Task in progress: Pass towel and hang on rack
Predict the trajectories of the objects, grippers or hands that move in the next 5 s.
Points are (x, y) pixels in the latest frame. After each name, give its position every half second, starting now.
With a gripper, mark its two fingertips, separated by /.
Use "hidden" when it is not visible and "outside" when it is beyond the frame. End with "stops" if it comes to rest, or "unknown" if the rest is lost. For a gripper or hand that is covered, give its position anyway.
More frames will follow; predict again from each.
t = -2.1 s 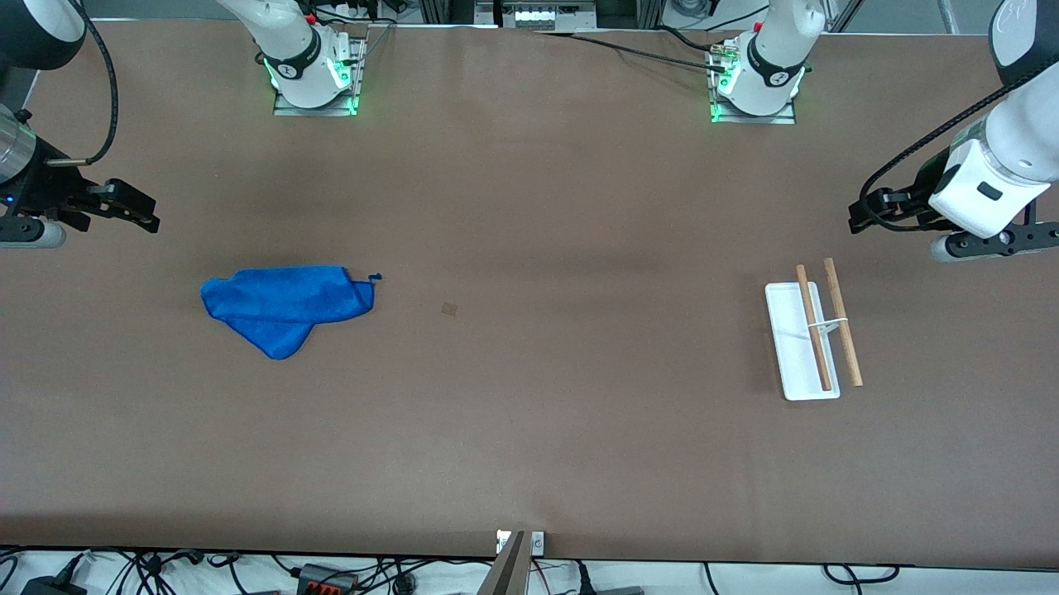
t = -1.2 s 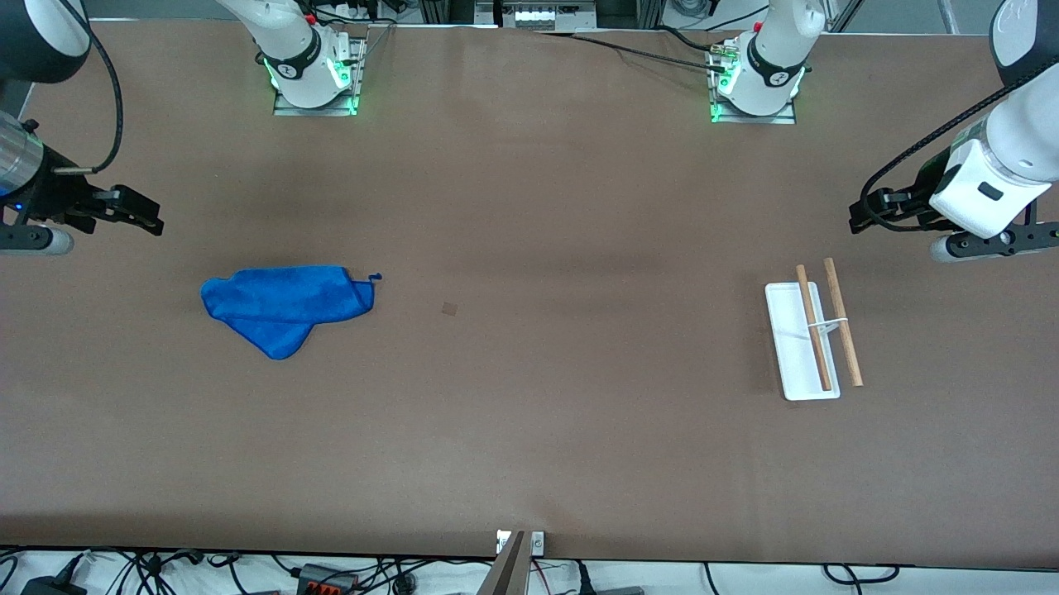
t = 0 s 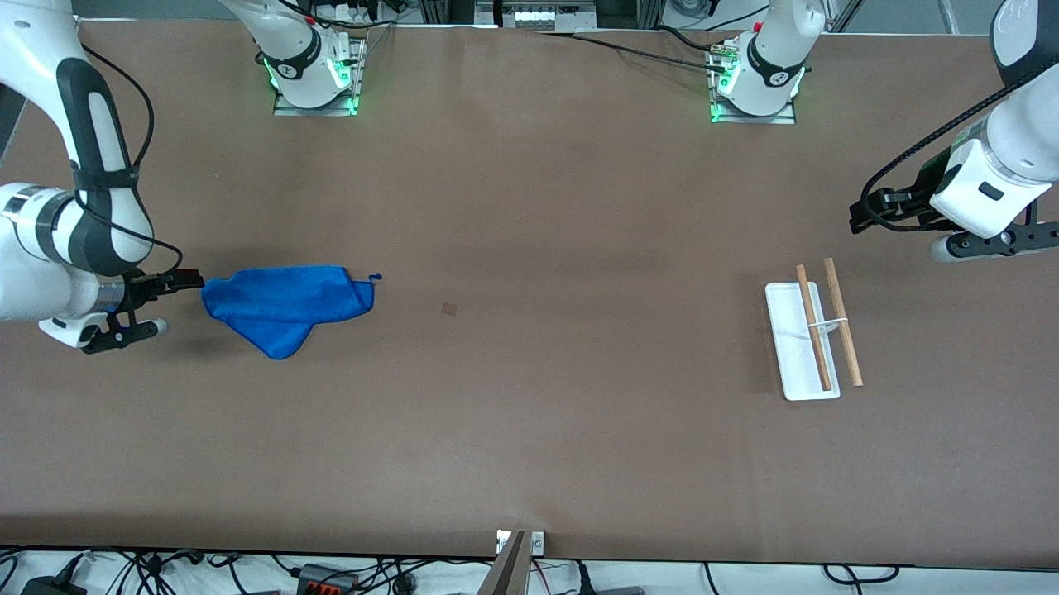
blue towel: (286, 304) (286, 304) (286, 304) (286, 304) (288, 305) (289, 306) (295, 312) (319, 318) (447, 322) (523, 297) (556, 278)
robot's left gripper: (853, 228)/(914, 221) (853, 228)/(915, 221) (855, 228)/(917, 221) (855, 228)/(917, 222) (855, 228)/(917, 222) (855, 228)/(917, 222) (856, 228)/(917, 221) (855, 222)/(916, 215) (855, 219)/(916, 216) (815, 225)/(863, 231) (776, 223)/(819, 243)
robot's right gripper: (155, 294)/(198, 281) (174, 303)/(201, 271) (194, 307)/(202, 275) (204, 305)/(209, 274) (208, 304)/(210, 284) (211, 298)/(211, 295) (195, 322)/(195, 321) (267, 333)/(267, 332) (411, 281)/(411, 280) (528, 251)/(528, 250) (588, 212)/(588, 211)

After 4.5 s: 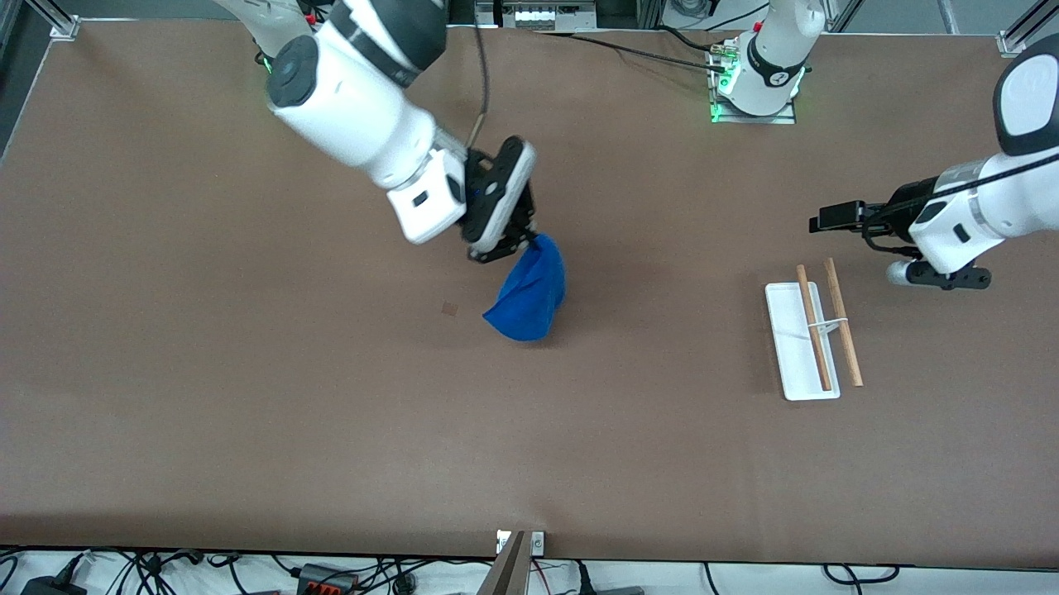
blue towel: (529, 294) (559, 277) (588, 259) (602, 252) (607, 252) (609, 252) (602, 253) (595, 254) (595, 265) (597, 277) (642, 292)
robot's left gripper: (811, 227)/(859, 232) (774, 223)/(815, 246) (740, 247)/(773, 287) (672, 251)/(696, 294) (644, 245)/(667, 289) (612, 242)/(633, 286) (603, 258)/(614, 282) (603, 263)/(612, 282) (601, 275)/(602, 276) (611, 274)/(612, 275) (664, 263)/(665, 264)
robot's right gripper: (539, 245)/(539, 244) (589, 212)/(590, 211) (602, 208)/(603, 207) (603, 208)/(604, 207) (604, 207)/(604, 206) (603, 209)/(603, 208) (602, 210)/(602, 209) (601, 211)/(602, 210) (600, 212)/(601, 211) (593, 223)/(600, 211) (515, 281)/(553, 239)

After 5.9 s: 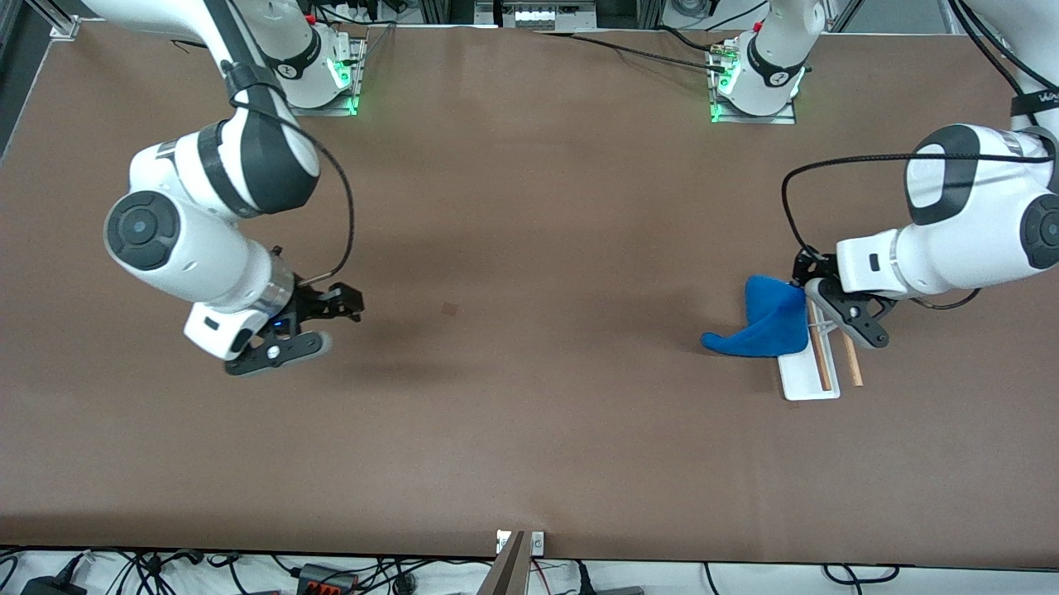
blue towel: (766, 322) (795, 322) (818, 312) (824, 311) (825, 312) (824, 314) stops
robot's left gripper: (786, 289)/(787, 290) (835, 290)/(836, 290) (875, 288)/(876, 289) (897, 293)/(898, 294) (885, 311)/(885, 311) (884, 319)/(885, 320) (873, 317)/(885, 328) (888, 308)/(919, 340) (937, 295)/(968, 330) (975, 275)/(1008, 314) (959, 261)/(997, 305)
robot's right gripper: (301, 332)/(354, 316) (213, 340)/(270, 339) (95, 286)/(155, 293) (67, 261)/(130, 265) (90, 250)/(149, 253) (82, 236)/(143, 239) (82, 236)/(145, 238) (84, 237)/(146, 238) (91, 238)/(154, 239) stops

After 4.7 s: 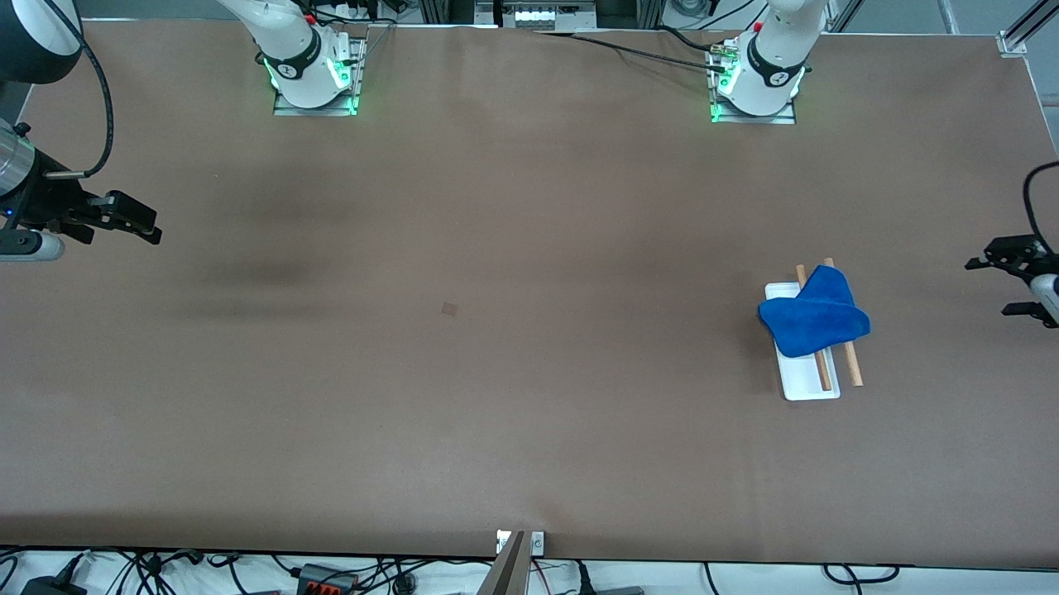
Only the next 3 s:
robot's left gripper: (968, 267)/(1001, 309) (958, 258)/(997, 302) (947, 247)/(988, 287) (917, 227)/(972, 258) (905, 233)/(970, 248) (906, 245)/(974, 240) (888, 240)/(949, 231)

